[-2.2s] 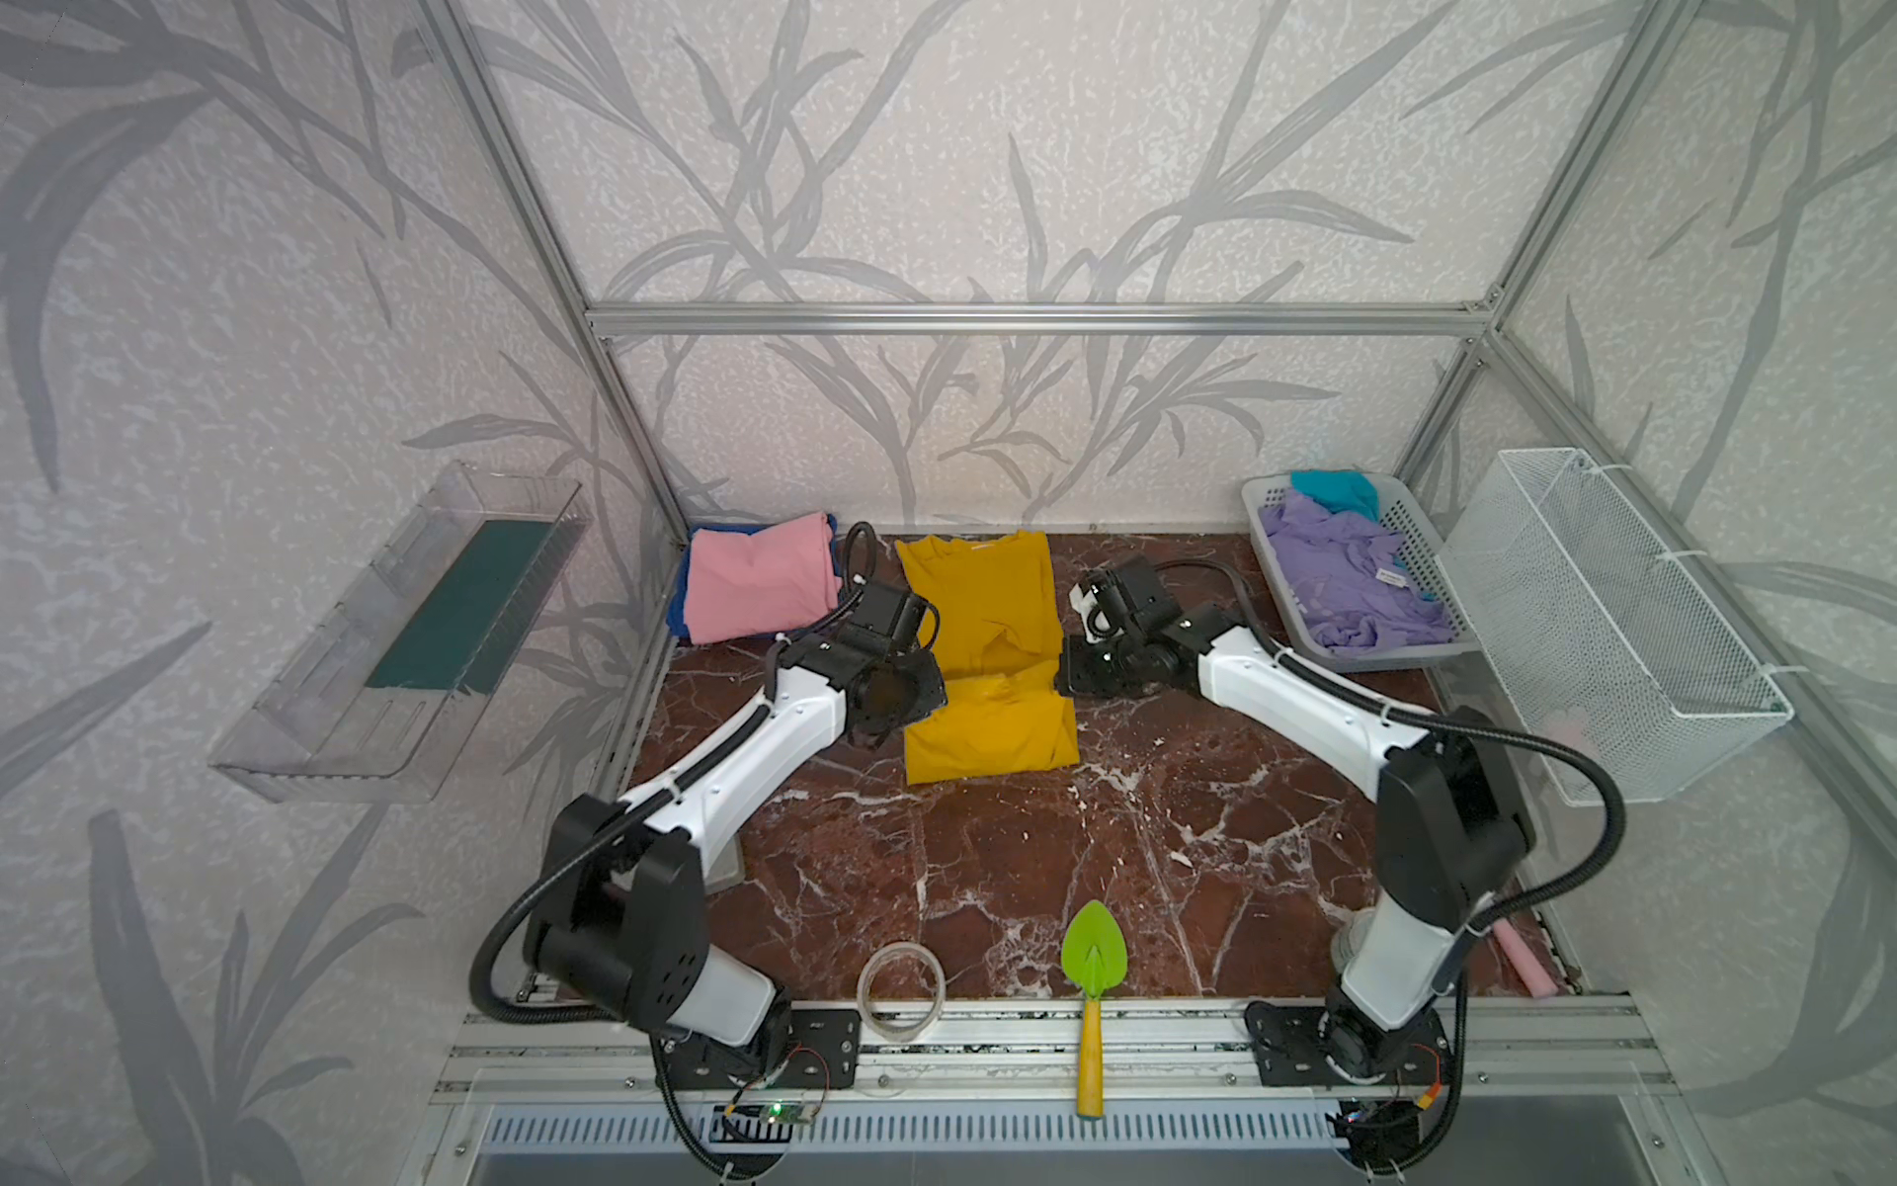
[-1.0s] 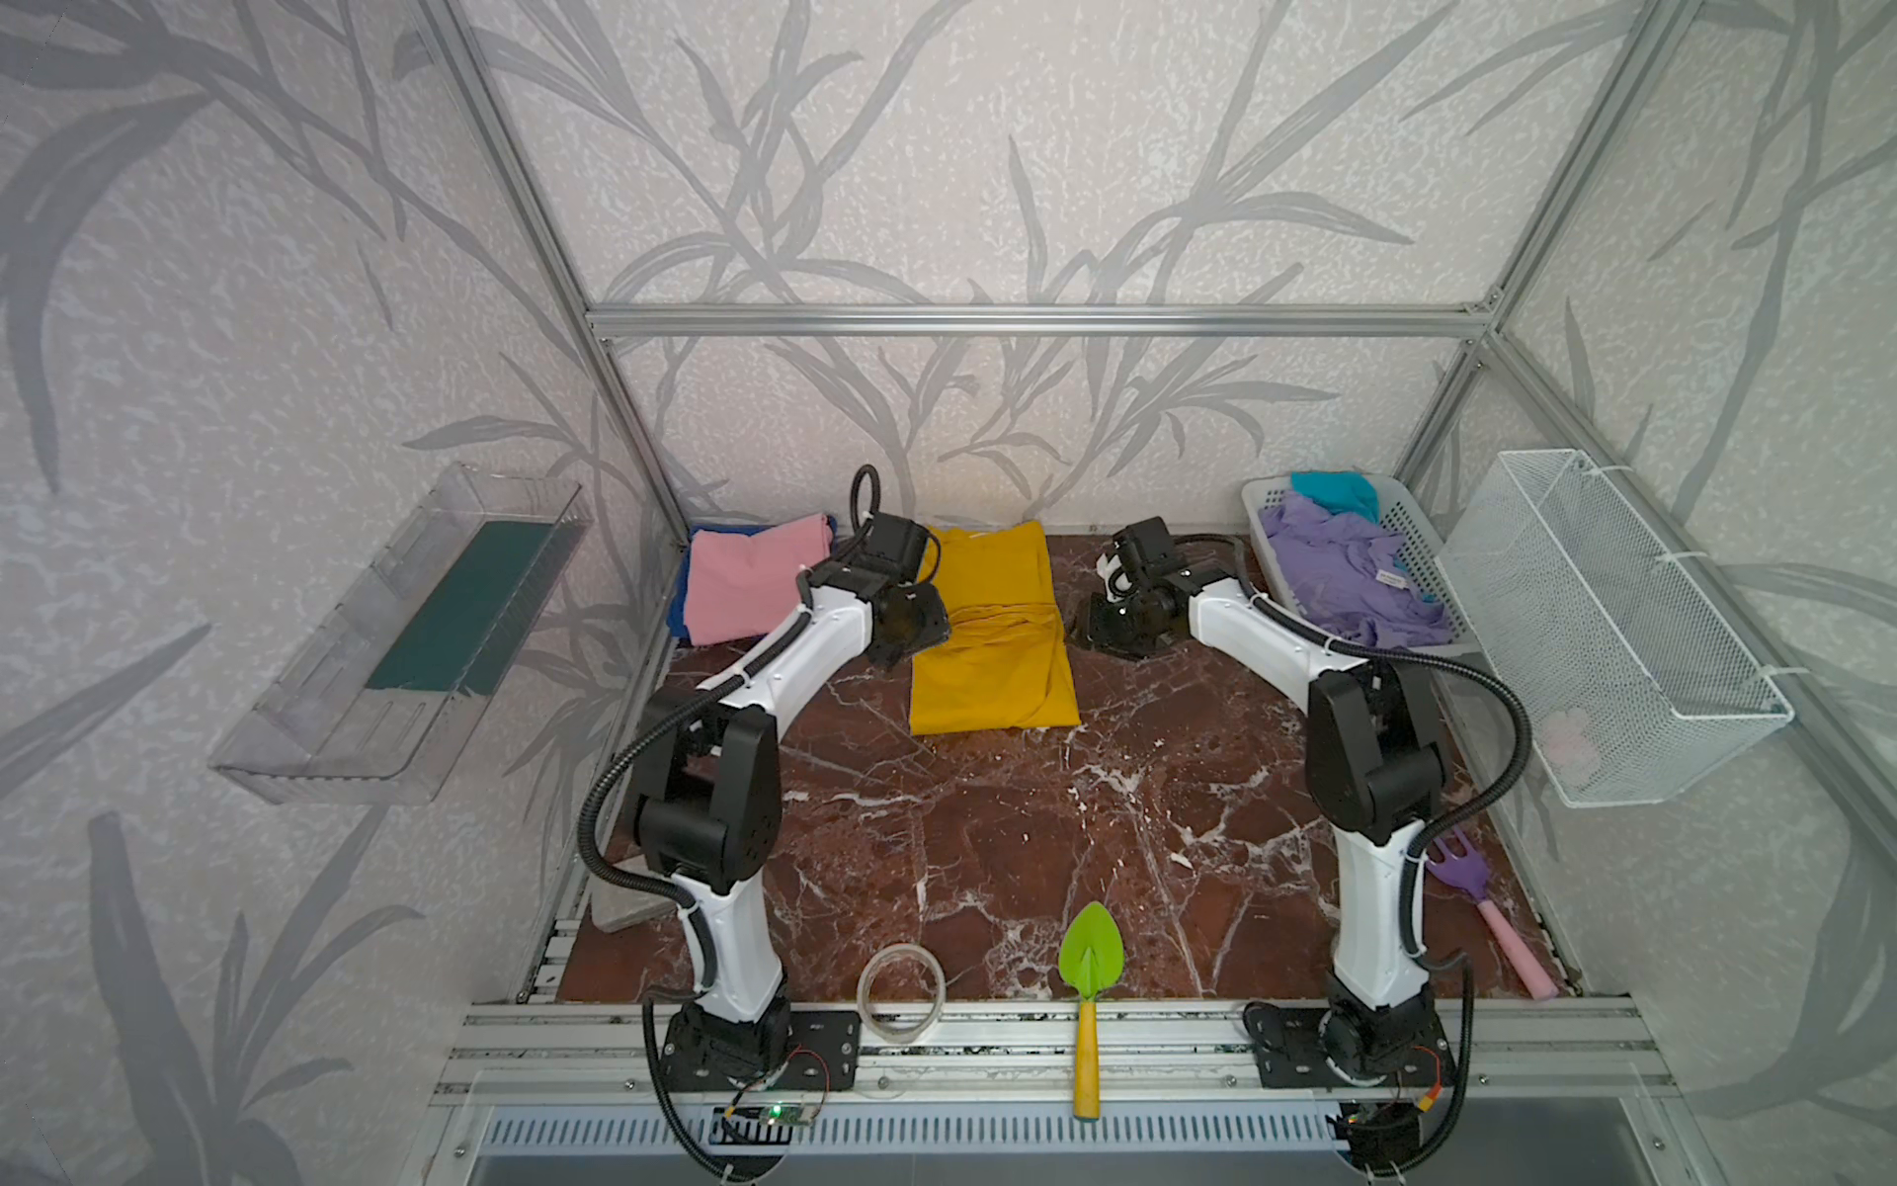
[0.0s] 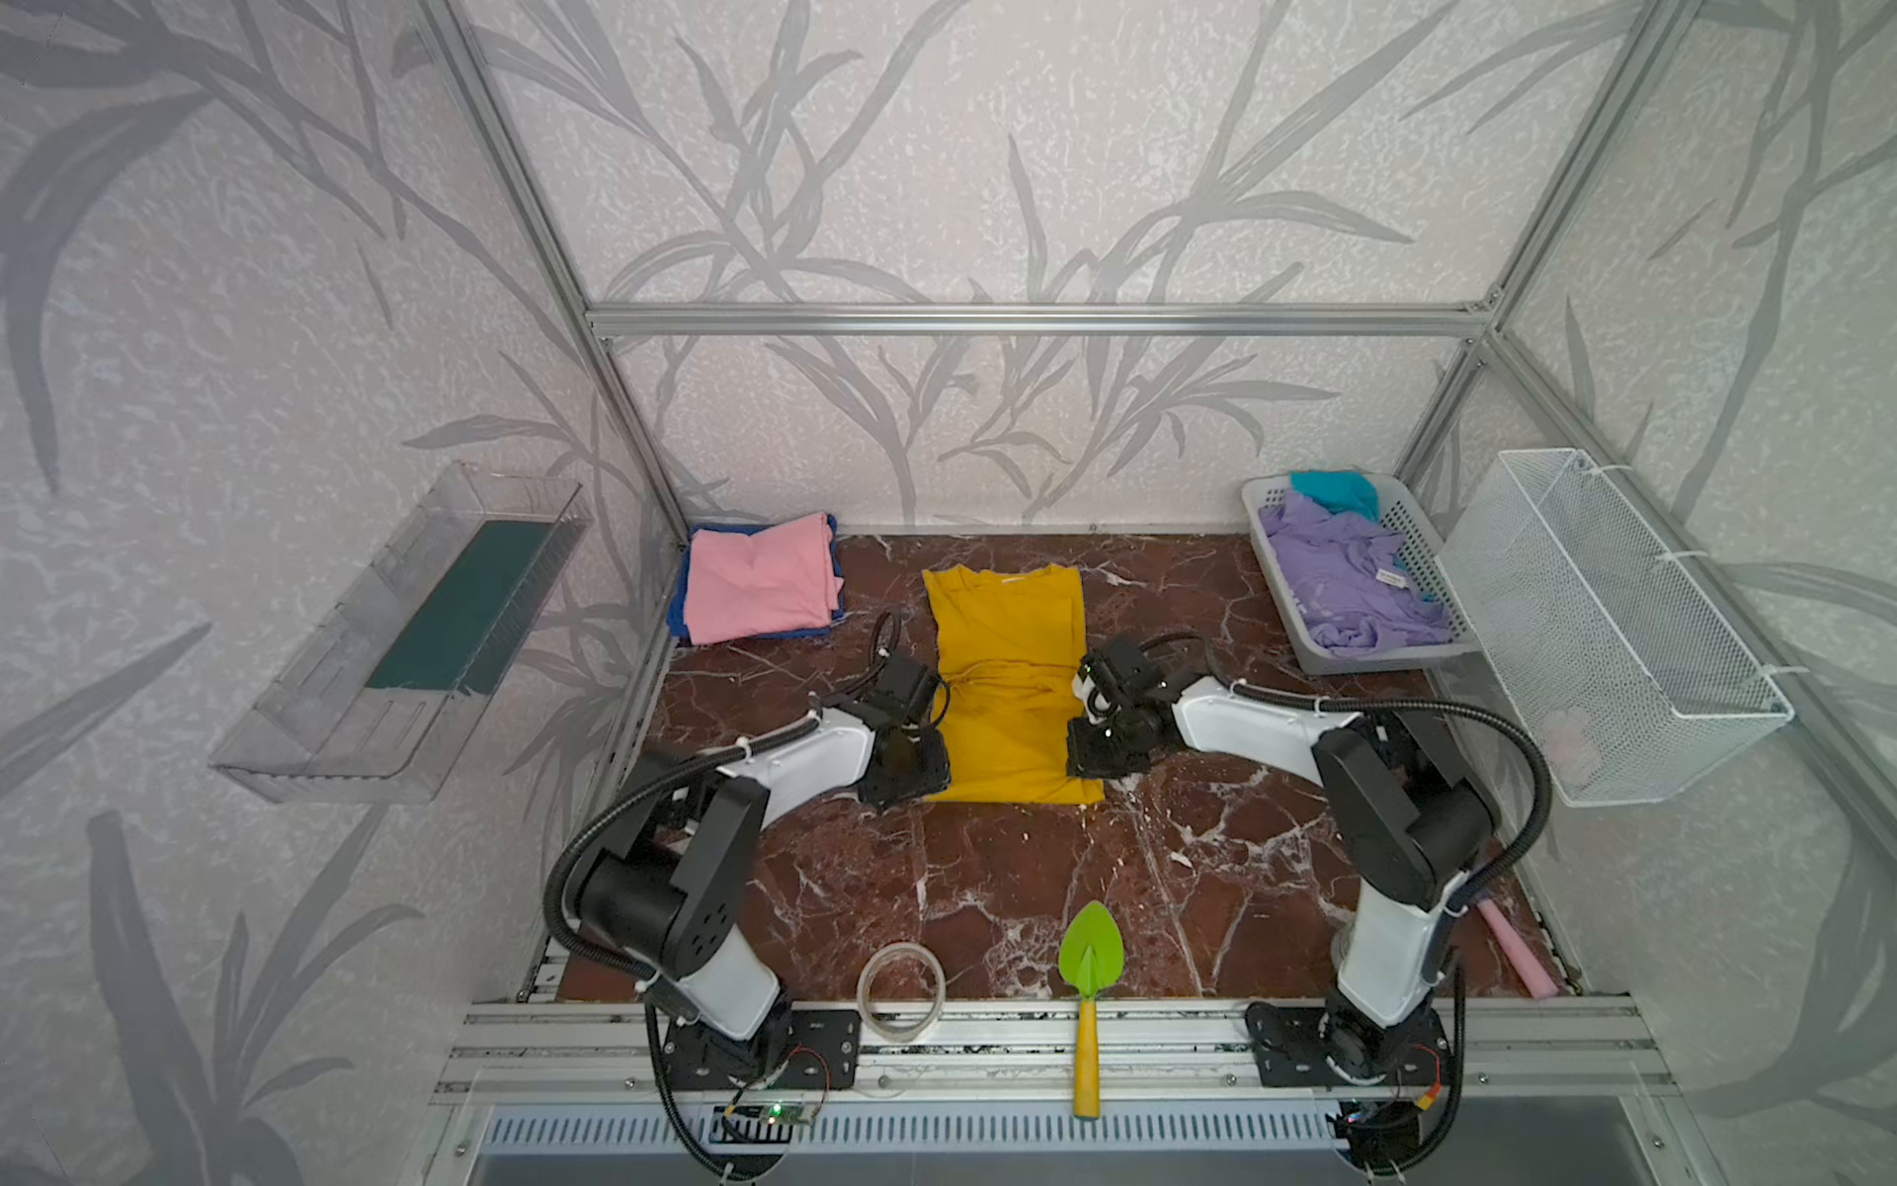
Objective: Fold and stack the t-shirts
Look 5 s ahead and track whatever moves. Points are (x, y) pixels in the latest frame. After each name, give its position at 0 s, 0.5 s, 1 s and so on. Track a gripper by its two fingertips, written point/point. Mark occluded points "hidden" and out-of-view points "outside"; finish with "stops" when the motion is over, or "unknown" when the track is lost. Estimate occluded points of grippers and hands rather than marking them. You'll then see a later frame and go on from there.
left gripper: (940, 789)/(937, 798) (951, 759)/(943, 770) (985, 718)/(975, 728) (980, 612)/(965, 624) (1003, 665)/(990, 677) (1012, 694)/(1000, 706) stops
right gripper: (1070, 765)/(1076, 774) (1081, 761)/(1088, 772) (1059, 737)/(1068, 746) (1075, 629)/(1084, 640) (1087, 720)/(1096, 729) (1088, 773)/(1097, 782) (1081, 767)/(1090, 777) (1079, 735)/(1088, 746) (1076, 703)/(1085, 715) (1091, 658)/(1100, 670) (1092, 654)/(1101, 663)

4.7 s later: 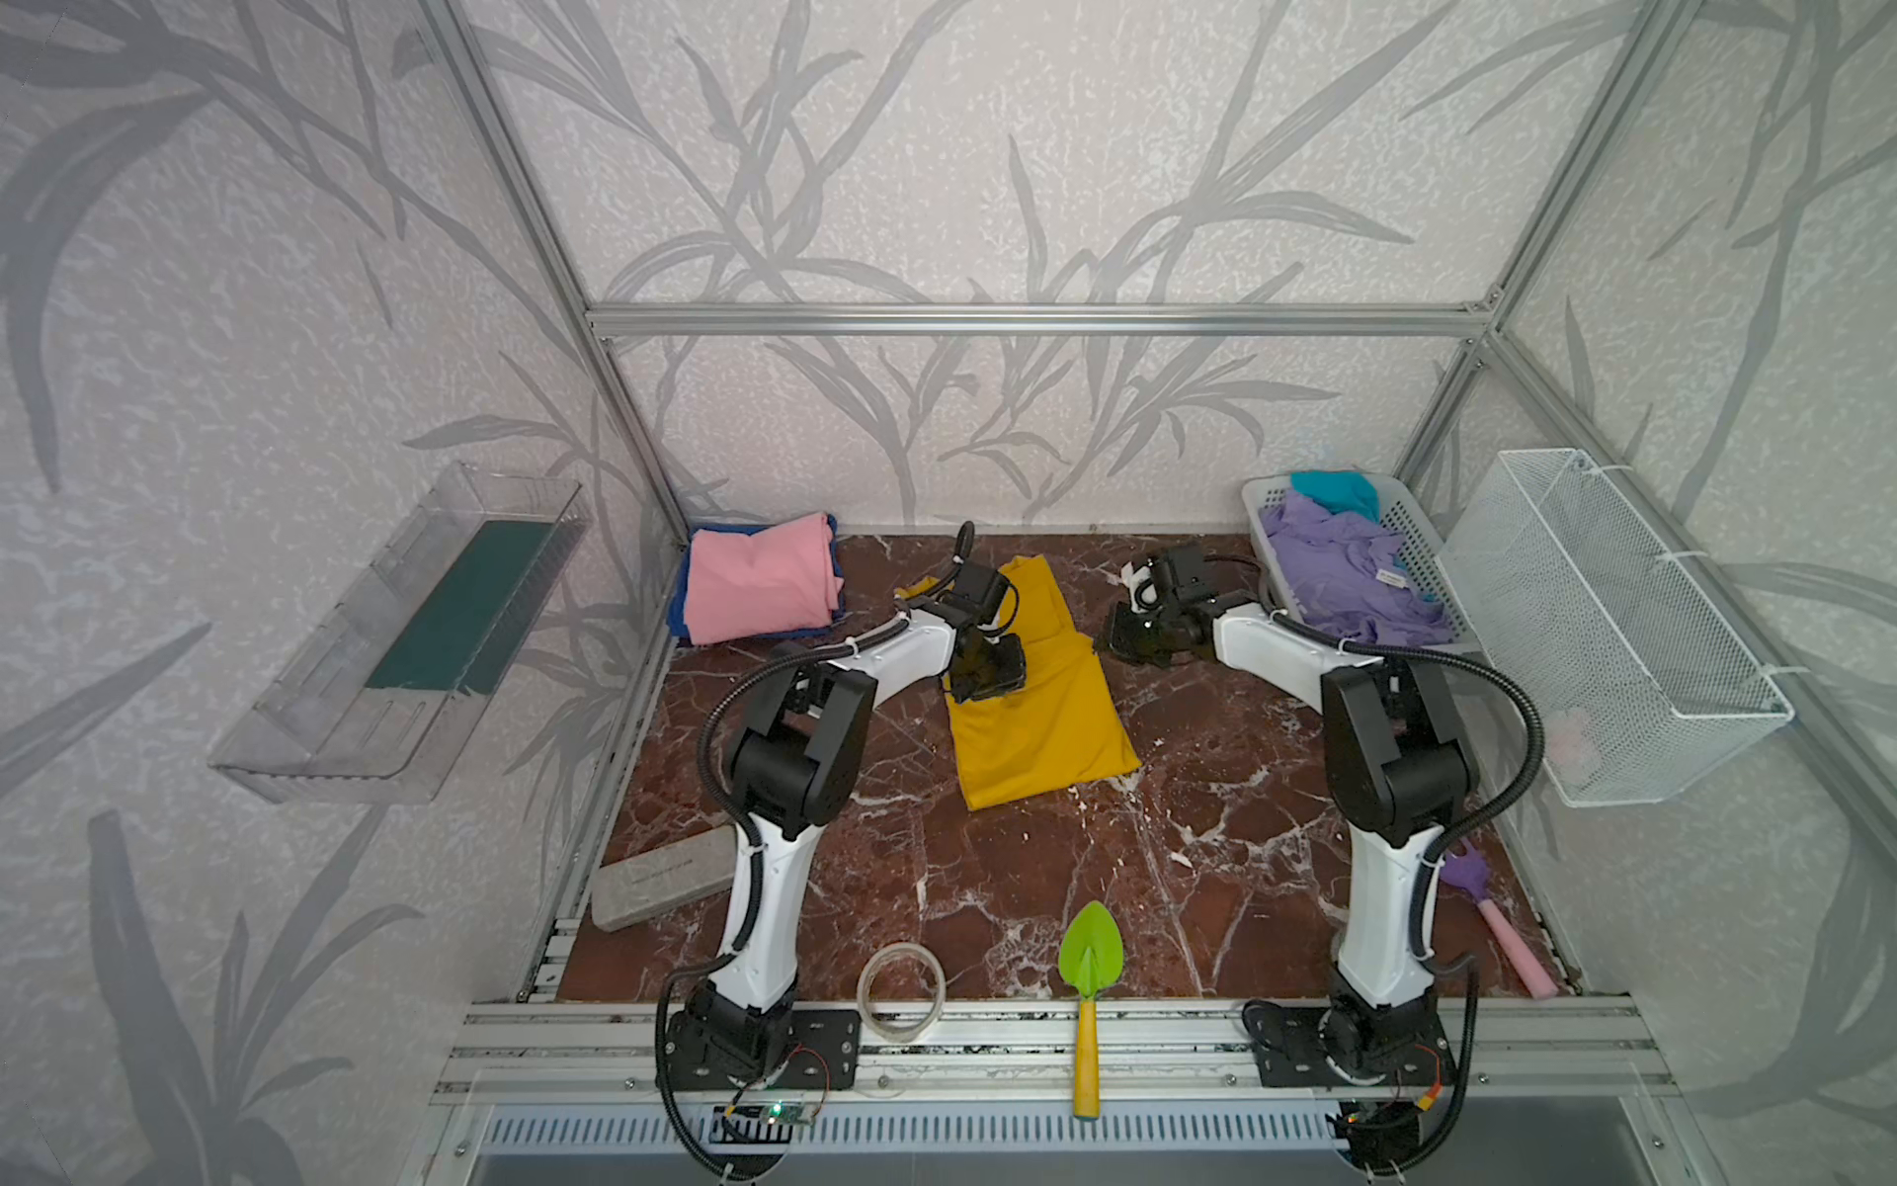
yellow t-shirt: (1023, 682) (1026, 679) (1026, 679) (1029, 679) (1034, 679) (1049, 712) (1049, 720) stops
left gripper: (1008, 682)/(996, 694) (1010, 683)/(998, 695) (1008, 706)/(996, 718) (1014, 783)/(1003, 795) (1014, 795)/(1005, 806) (993, 815)/(984, 827) (969, 839)/(960, 851) (984, 830)/(975, 842) (981, 802)/(977, 814) (981, 723)/(981, 735) (992, 675)/(991, 687)
right gripper: (1097, 640)/(1106, 652) (1098, 671)/(1107, 680) (1135, 735)/(1144, 747) (1141, 738)/(1150, 750) (1150, 738)/(1159, 750) (1141, 809)/(1150, 821) (1150, 827)/(1159, 842) (1123, 824)/(1129, 836) (1135, 817)/(1141, 829) (1150, 783)/(1156, 795) (1150, 718)/(1156, 730)

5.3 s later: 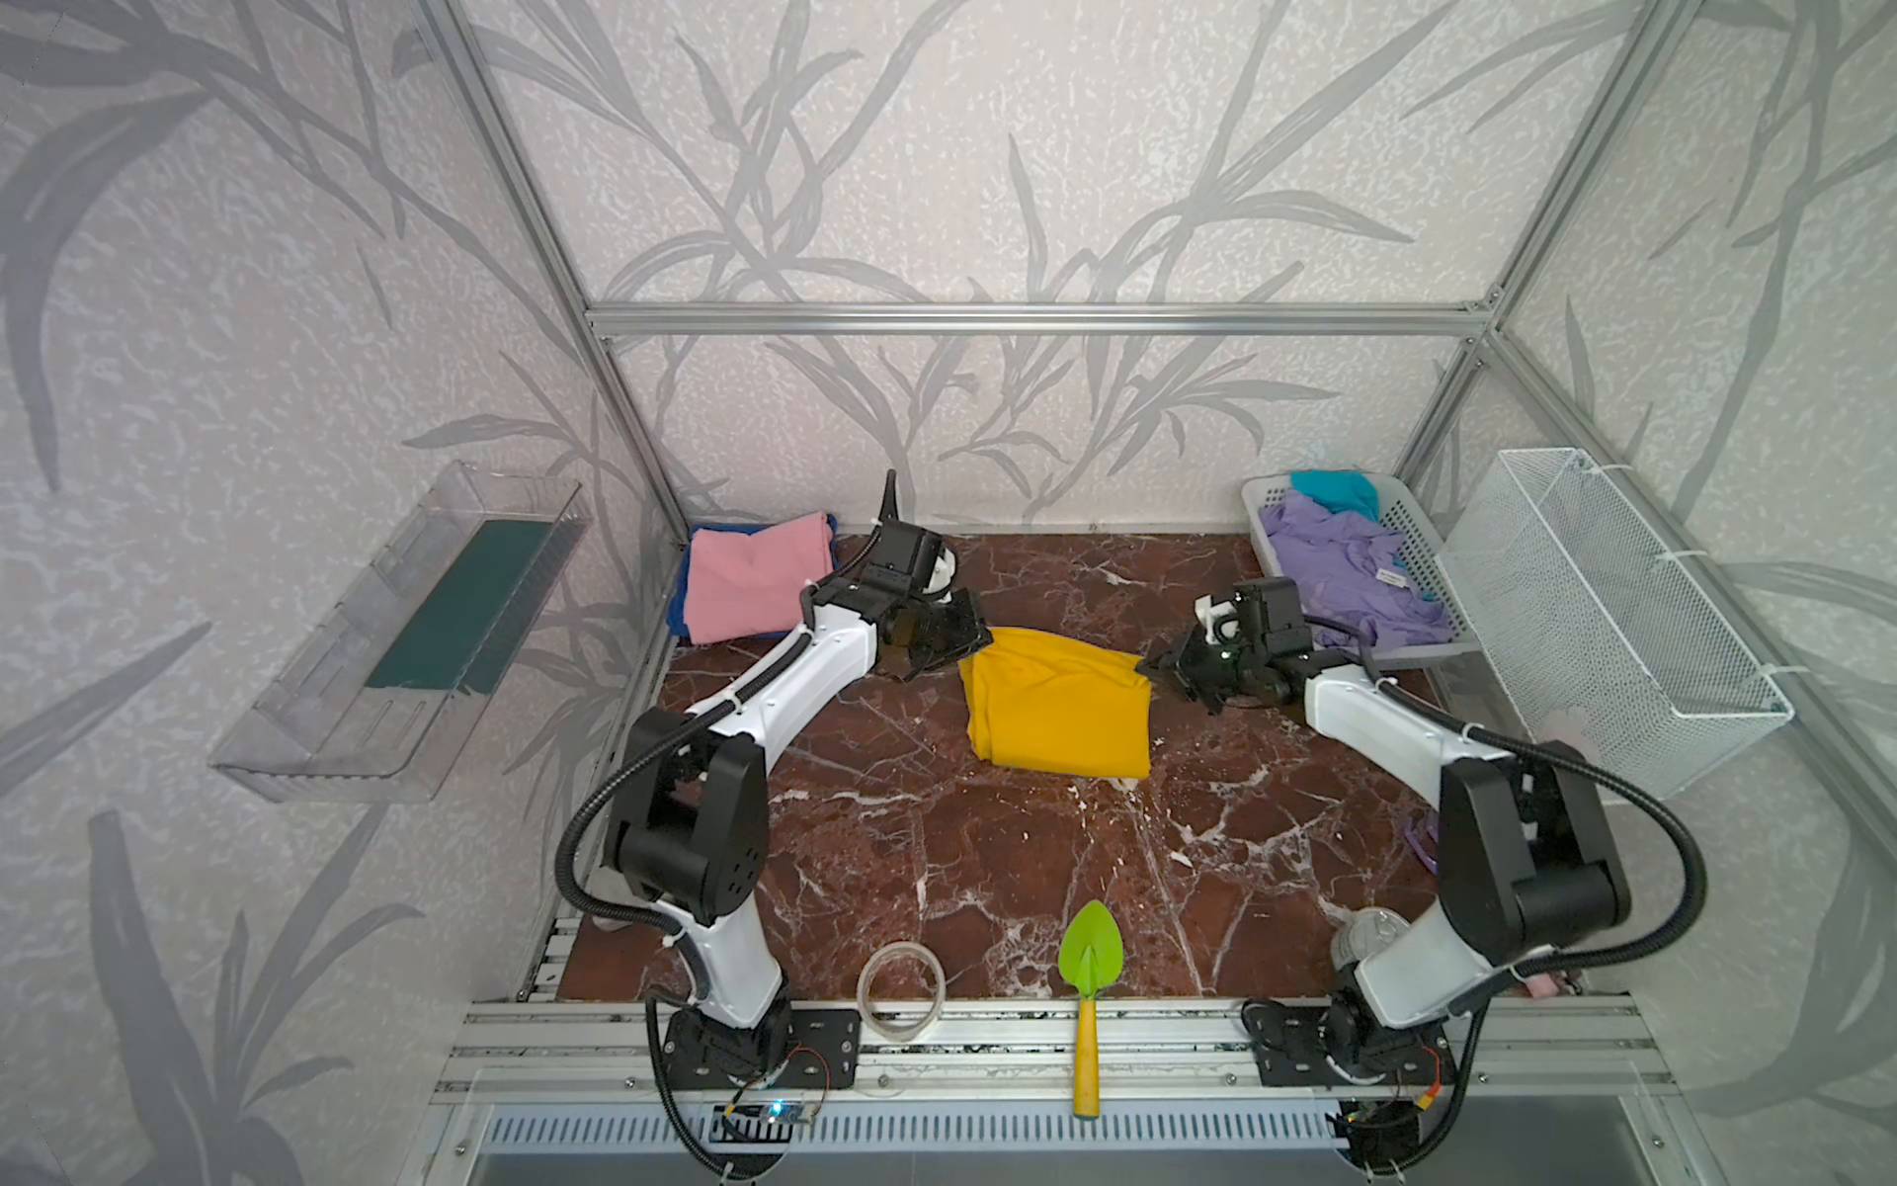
yellow t-shirt: (1058, 703) (1055, 682) (1051, 671) (1033, 657) (1042, 723) (1045, 726) (1047, 699) (1043, 661) (1034, 655) (1024, 653) (998, 659)
left gripper: (990, 632)/(987, 643) (990, 620)/(987, 629) (983, 606)/(980, 617) (962, 631)/(959, 643) (973, 794)/(970, 806) (988, 820)/(986, 834) (978, 716)/(975, 728) (963, 626)/(959, 638) (955, 630)/(949, 639) (955, 605)/(950, 620) (913, 605)/(919, 629)
right gripper: (1138, 661)/(1144, 673) (1126, 635)/(1135, 643) (1124, 617)/(1133, 626) (1124, 623)/(1131, 635) (1145, 760)/(1151, 772) (1144, 749)/(1150, 760) (1121, 660)/(1127, 670) (1098, 596)/(1104, 605) (1079, 599)/(1085, 608) (1078, 595)/(1084, 605) (1059, 588)/(1068, 599)

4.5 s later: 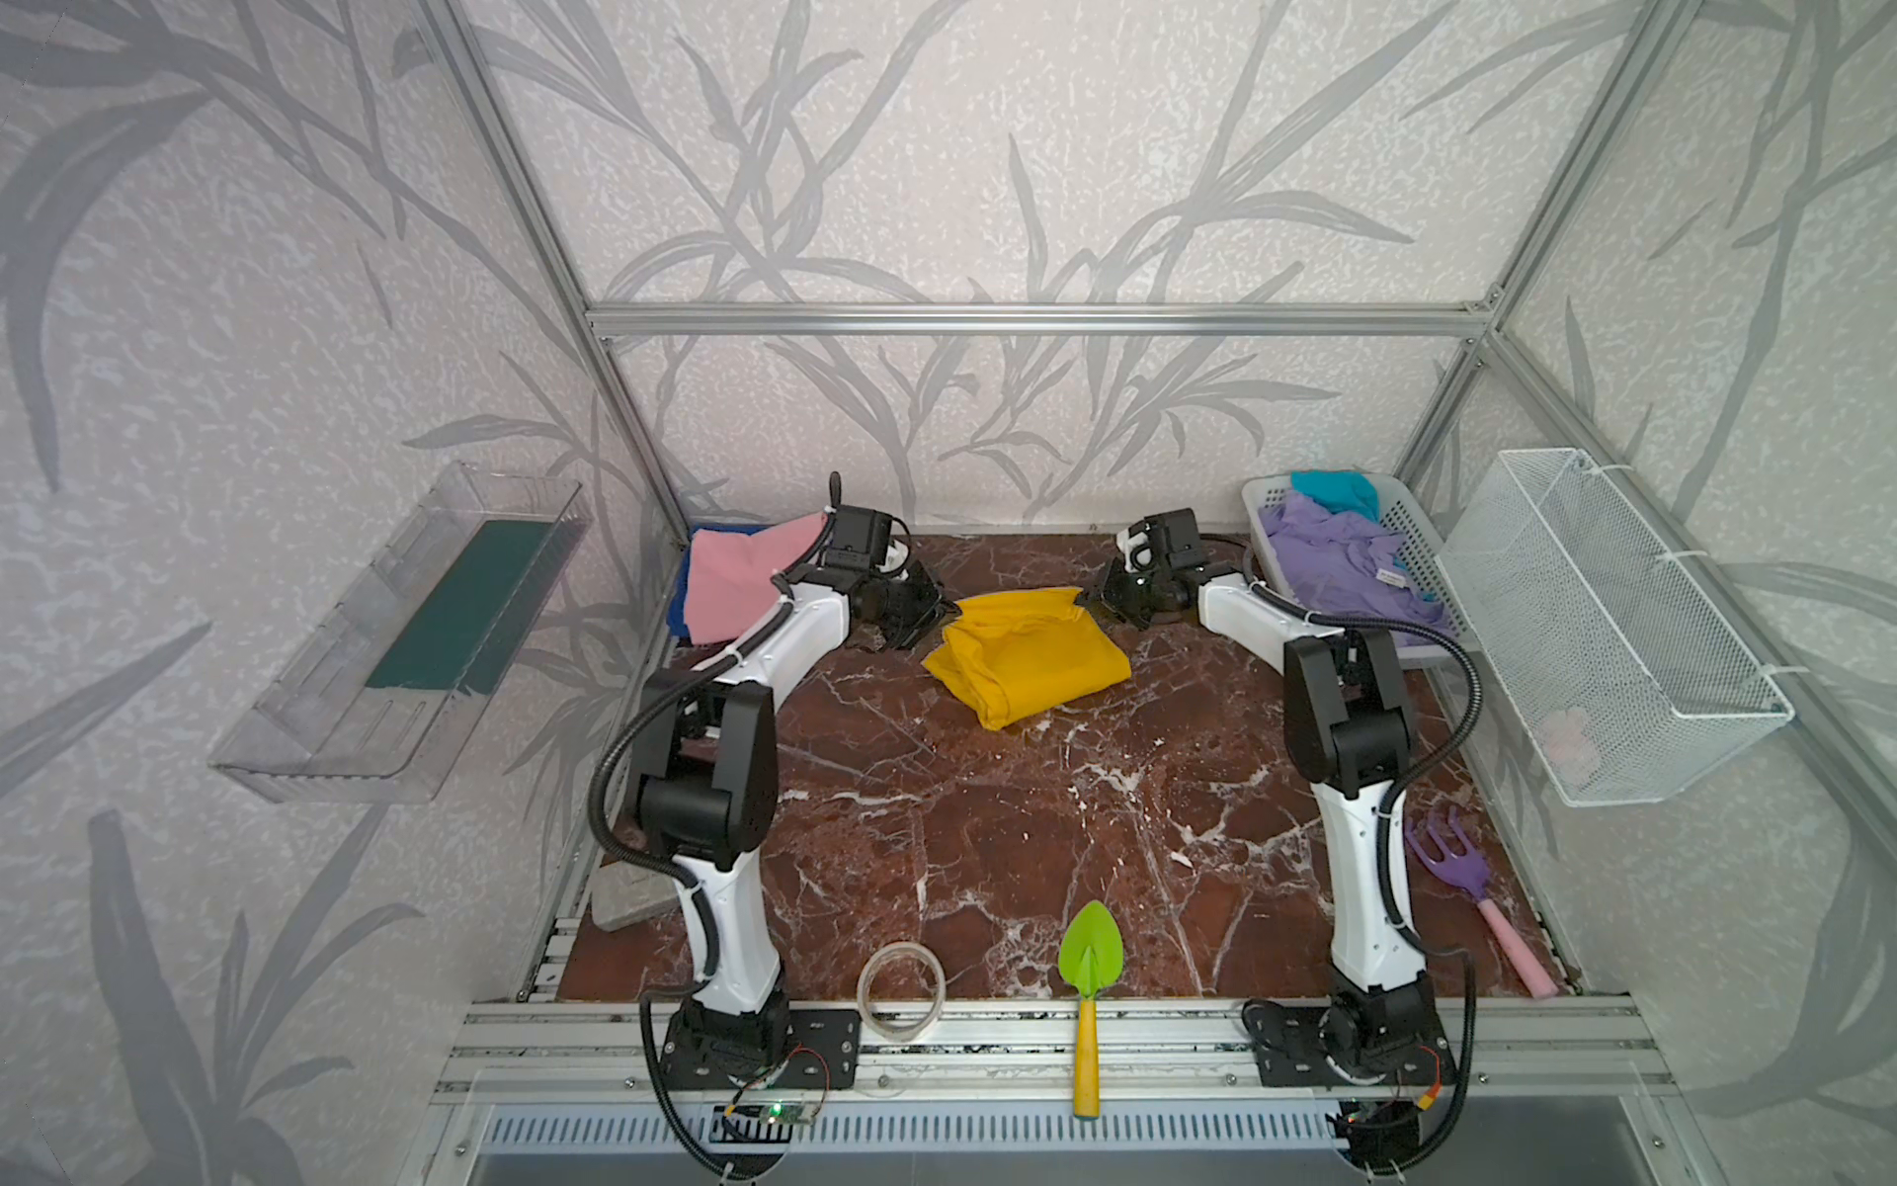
yellow t-shirt: (1026, 652) (999, 659) (973, 665) (989, 689) (1028, 724) (1059, 752) (1065, 746) (1079, 726) (1090, 716) stops
left gripper: (957, 605)/(952, 620) (916, 605)/(921, 629) (874, 605)/(891, 638) (889, 620)/(912, 656) (914, 635)/(936, 672) (936, 653)/(954, 688) (949, 684)/(954, 705) (985, 658)/(983, 669) (1012, 632)/(1007, 640) (1019, 630)/(1008, 644) (1032, 709)/(1023, 722)
right gripper: (1079, 596)/(1085, 605) (1061, 588)/(1069, 600) (1042, 580)/(1053, 594) (1044, 609)/(1055, 624) (1070, 651)/(1080, 666) (1090, 684)/(1099, 699) (1088, 680)/(1097, 693) (1125, 674)/(1134, 686) (1155, 670)/(1164, 682) (1150, 653)/(1159, 665) (1152, 699)/(1161, 713)

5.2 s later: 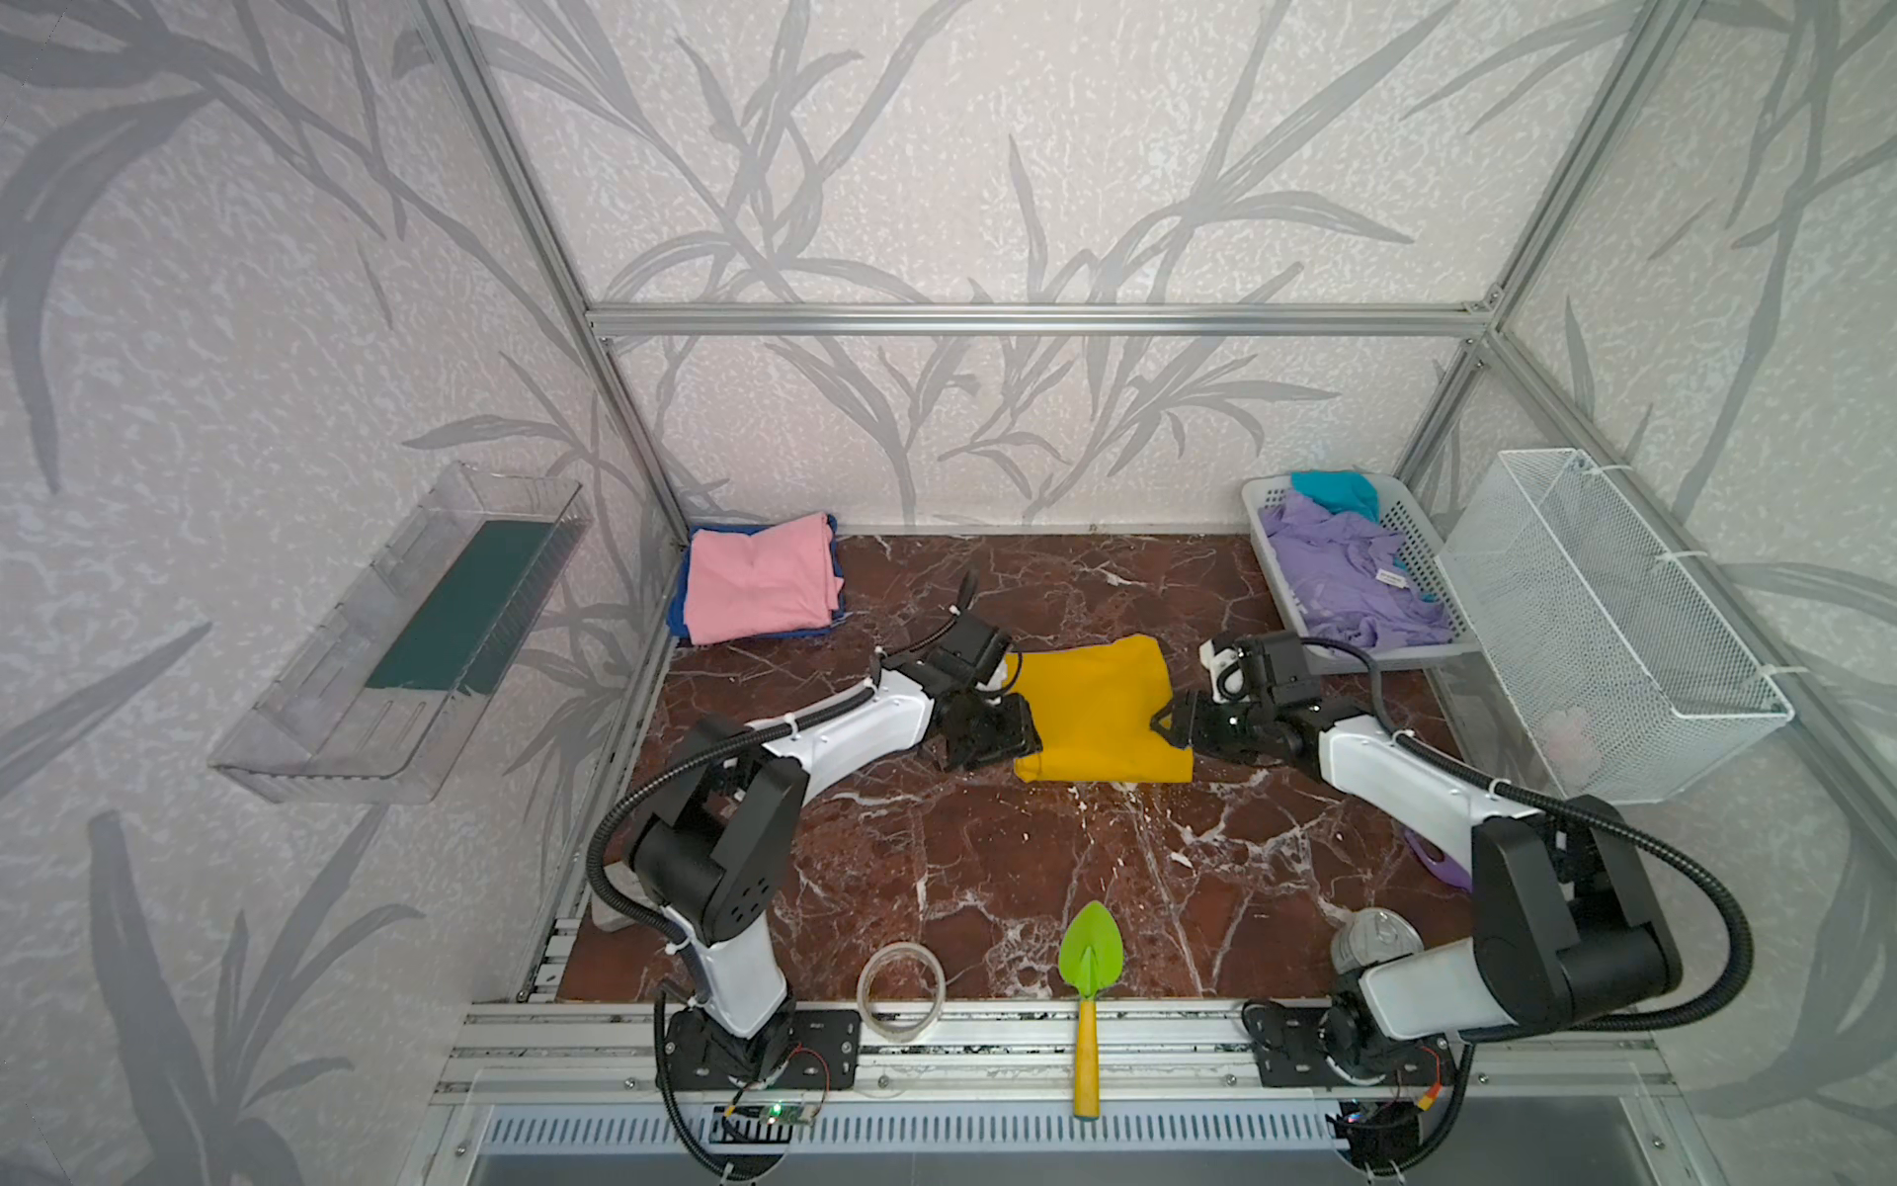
yellow t-shirt: (1097, 712) (1093, 714) (1079, 722) (1068, 729) (1070, 729) (1067, 737) (1067, 738) (1066, 737) (1064, 729) (1065, 729) (1051, 712)
left gripper: (1037, 741)/(1029, 753) (1018, 756)/(1012, 770) (1002, 767)/(997, 779) (992, 774)/(986, 786) (995, 782)/(990, 794) (980, 796)/(975, 807) (979, 774)/(972, 786) (996, 722)/(988, 734) (961, 715)/(955, 729) (973, 715)/(965, 729) (981, 696)/(978, 704)
right gripper: (1153, 718)/(1162, 732) (1178, 757)/(1187, 770) (1179, 759)/(1188, 773) (1142, 771)/(1151, 782) (1152, 779)/(1161, 788) (1161, 775)/(1170, 786) (1152, 747)/(1161, 759) (1125, 720)/(1133, 729) (1137, 702)/(1147, 713) (1168, 678)/(1180, 699) (1170, 701)/(1182, 719)

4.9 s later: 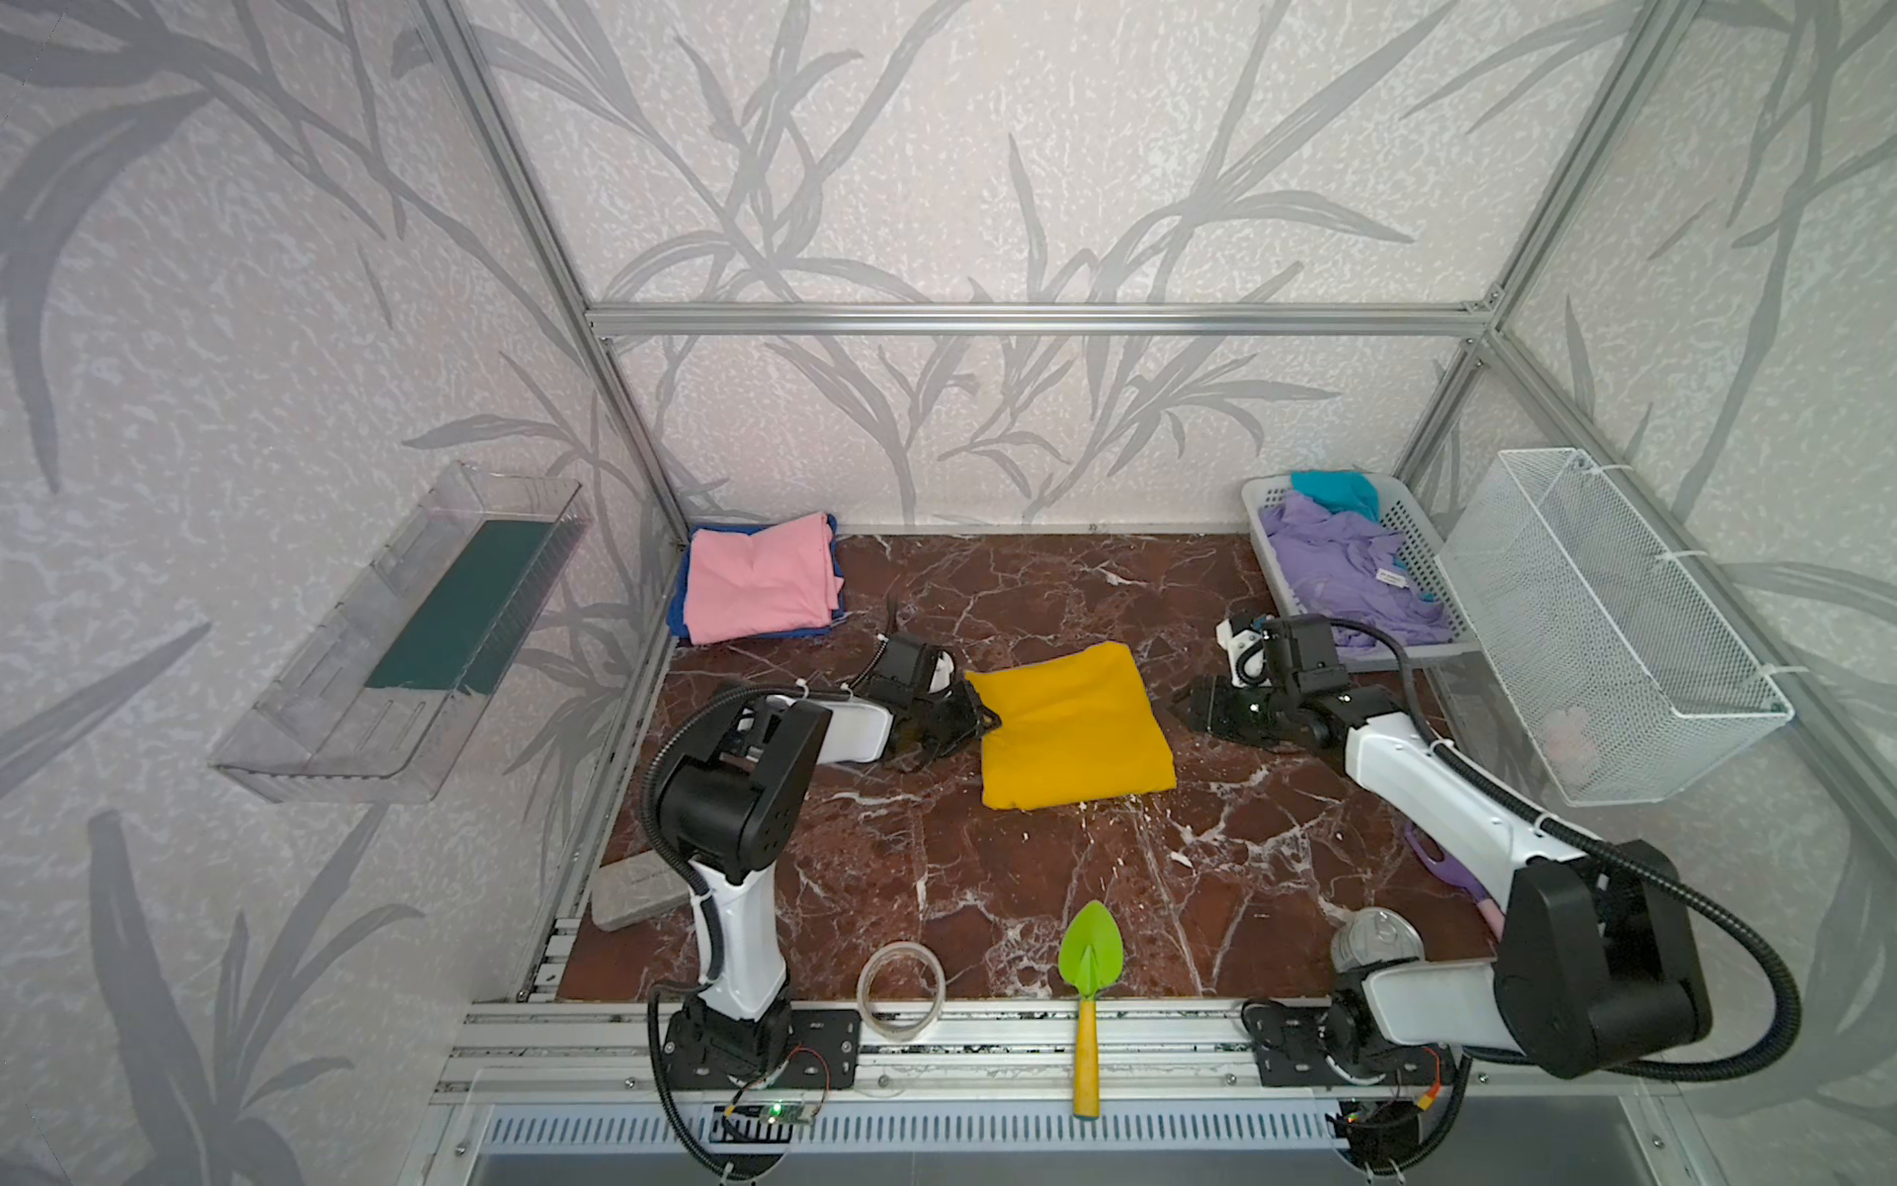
yellow t-shirt: (1070, 729) (972, 643) (882, 573) (804, 573) (795, 556) (788, 550) (788, 575) stops
left gripper: (999, 718)/(996, 726) (907, 608)/(904, 617) (837, 521)/(834, 536) (772, 503)/(769, 518) (774, 481)/(771, 497) (750, 454)/(755, 482) (754, 482)/(765, 526) (817, 597)/(826, 642) (826, 697)/(835, 740) stops
right gripper: (1171, 700)/(1183, 718) (1168, 706)/(1180, 723) (1143, 728)/(1155, 742) (1112, 719)/(1124, 734) (1101, 713)/(1112, 728) (1094, 709)/(1106, 723) (1122, 715)/(1131, 735) (1193, 732)/(1196, 765) (1229, 745)/(1229, 779) (1214, 711)/(1214, 745) (1212, 706)/(1212, 741)

